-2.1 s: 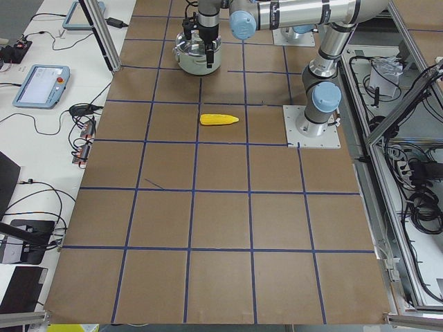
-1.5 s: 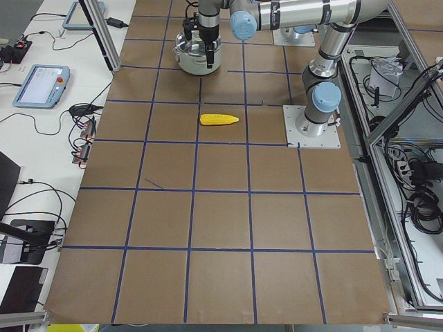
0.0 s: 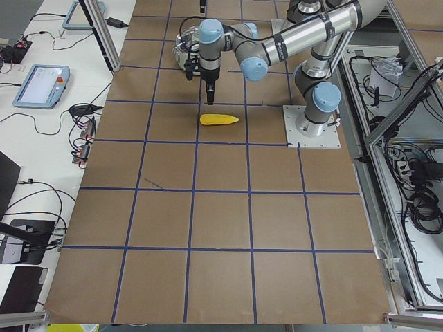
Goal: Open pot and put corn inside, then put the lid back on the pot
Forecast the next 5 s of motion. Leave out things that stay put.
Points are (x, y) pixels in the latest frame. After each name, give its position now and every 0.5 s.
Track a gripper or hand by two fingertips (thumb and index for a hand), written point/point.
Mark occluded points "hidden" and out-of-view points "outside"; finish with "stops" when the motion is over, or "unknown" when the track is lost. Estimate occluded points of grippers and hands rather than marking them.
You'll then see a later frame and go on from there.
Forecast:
yellow corn cob: (219, 120) (219, 120) (219, 120) (219, 120) (218, 120) (217, 120) (217, 117) (216, 106) (215, 96) (214, 86) (212, 75)
robot's left gripper: (211, 103)/(210, 87) (211, 113)/(209, 99) (217, 120)/(213, 106) (212, 126)/(210, 112) (210, 126)/(209, 113) (208, 122)/(207, 117) (207, 120)/(206, 117) (208, 111)/(208, 108) (206, 97)/(206, 95) (203, 90)/(202, 87) (201, 77)/(200, 74)
robot's right gripper: (203, 12)/(203, 3) (199, 24)/(200, 14) (200, 30)/(201, 21) (199, 35)/(200, 25) (200, 36)/(201, 26) (197, 36)/(198, 27) (196, 38)/(196, 29) (196, 38)/(197, 30) (198, 38)/(198, 30) (199, 38)/(199, 32) (198, 34)/(198, 28)

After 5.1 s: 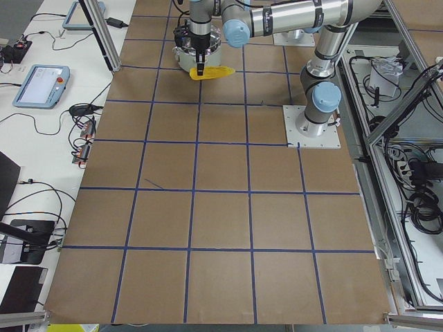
yellow corn cob: (211, 73) (210, 69) (208, 62) (202, 50) (196, 39) (193, 35) (193, 41) (194, 50) stops
glass pot lid: (197, 36) (196, 20) (196, 10) hidden hidden hidden hidden hidden hidden hidden hidden
human hand: outside outside outside outside (8, 39)/(3, 45) (12, 42)/(5, 49) stops
robot's left gripper: (200, 75)/(200, 72) (200, 72)/(200, 69) (199, 66)/(198, 63) (193, 51)/(193, 49) (187, 37)/(187, 35) (183, 38)/(183, 36) (186, 43)/(185, 37) (184, 48)/(184, 38) (178, 58)/(180, 47) (183, 70)/(184, 58) (192, 78)/(192, 65)
robot's right gripper: (198, 32)/(198, 26) (198, 5)/outside outside outside outside outside outside outside outside (203, 0)/outside (199, 19)/(200, 13)

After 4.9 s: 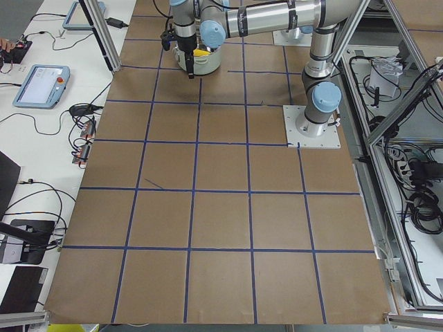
robot's left gripper: (191, 78)/(191, 65) (195, 80)/(194, 67) (198, 83)/(198, 70) (198, 84)/(197, 70) (198, 83)/(197, 70) (197, 82)/(197, 69) (196, 80)/(195, 67) (193, 76)/(193, 62) stops
robot's right gripper: (199, 17)/(200, 12) (197, 28)/(198, 22) (196, 33)/(197, 27) (196, 34)/(197, 27) (197, 35)/(198, 28) (198, 36)/(199, 30) (198, 36)/(199, 30) (198, 37)/(199, 31) (197, 38)/(198, 32) (197, 38)/(198, 32) (195, 37)/(197, 26)

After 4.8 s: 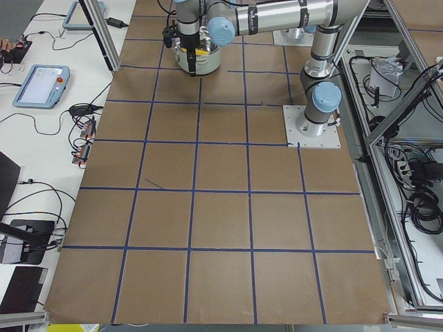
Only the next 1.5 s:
robot's right gripper: (197, 38)/(199, 30) (188, 28)/(191, 17) (190, 8)/outside outside

